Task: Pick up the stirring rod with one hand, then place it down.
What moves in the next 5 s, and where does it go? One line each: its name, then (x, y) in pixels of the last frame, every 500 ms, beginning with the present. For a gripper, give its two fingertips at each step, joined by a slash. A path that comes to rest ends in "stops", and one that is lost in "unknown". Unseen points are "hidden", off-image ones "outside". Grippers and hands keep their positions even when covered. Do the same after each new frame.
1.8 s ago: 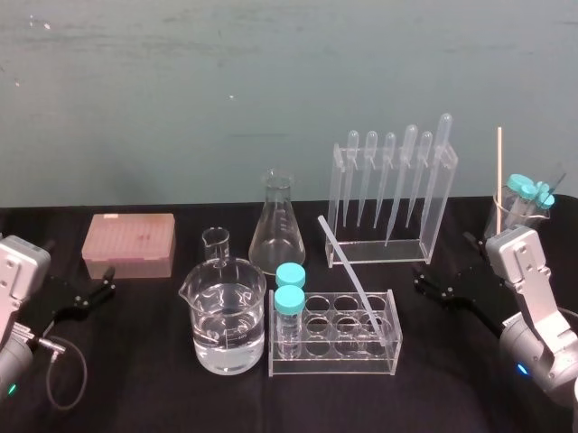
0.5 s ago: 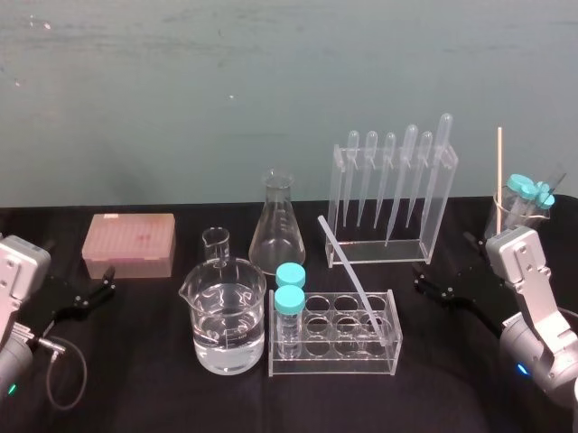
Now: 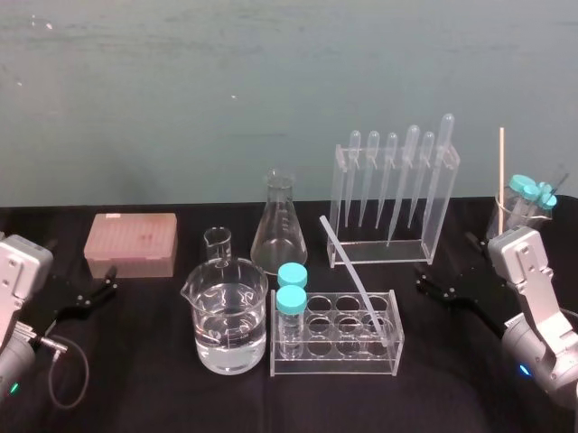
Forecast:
translucent plastic stirring rod: (355, 281) (356, 281) (357, 281) (357, 281) (356, 281) (356, 281) (356, 281) (357, 281) (372, 203) (386, 203) (391, 205)
robot's right gripper: (420, 265)/(467, 239) (434, 200)/(492, 175) (330, 195)/(382, 160) (305, 248)/(347, 220) (301, 256)/(342, 229) (306, 252)/(337, 231) (317, 246)/(329, 238) (323, 243)/(327, 241) (347, 157)/(351, 154) (363, 154)/(367, 151) (369, 159)/(373, 157)

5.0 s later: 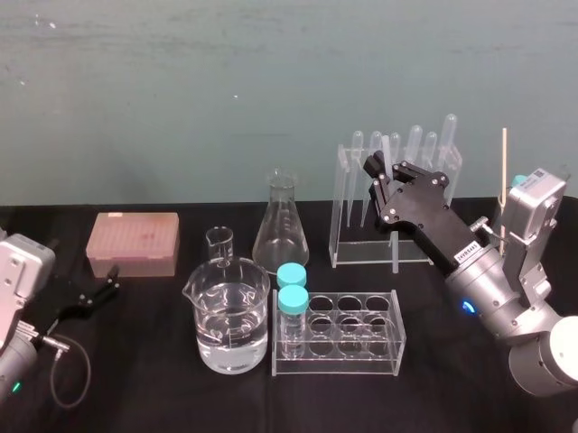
translucent plastic stirring rod: (391, 205) (390, 205) (390, 206) (390, 206) (390, 206) (390, 206) (388, 206) (386, 207) (373, 225) (361, 243) (352, 259)
robot's right gripper: (369, 159)/(373, 157) (368, 160)/(372, 157) (368, 160)/(372, 157) (368, 160)/(372, 157) (368, 160)/(372, 157) (368, 160)/(372, 157) (368, 160)/(372, 157) (368, 160)/(372, 157) (354, 178)/(358, 175) (333, 203)/(336, 200) (324, 221)/(327, 218)

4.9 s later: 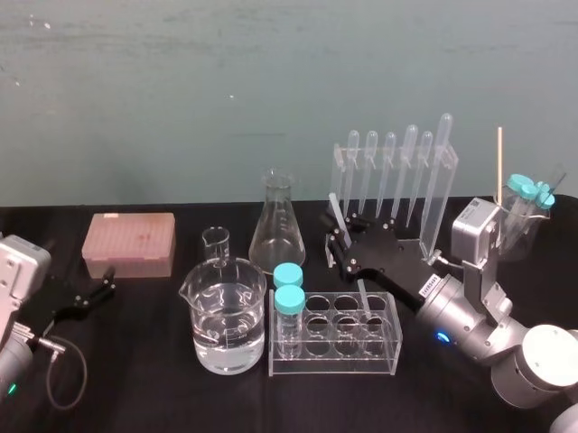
translucent plastic stirring rod: (352, 256) (353, 267) (356, 270) (357, 276) (358, 281) stops
robot's right gripper: (325, 217)/(328, 214) (322, 232)/(325, 229) (324, 231)/(327, 228) (316, 234)/(329, 221) (306, 242)/(337, 212) (312, 195)/(357, 152) (412, 196)/(466, 171) (413, 241)/(463, 215) (413, 237)/(464, 211) stops

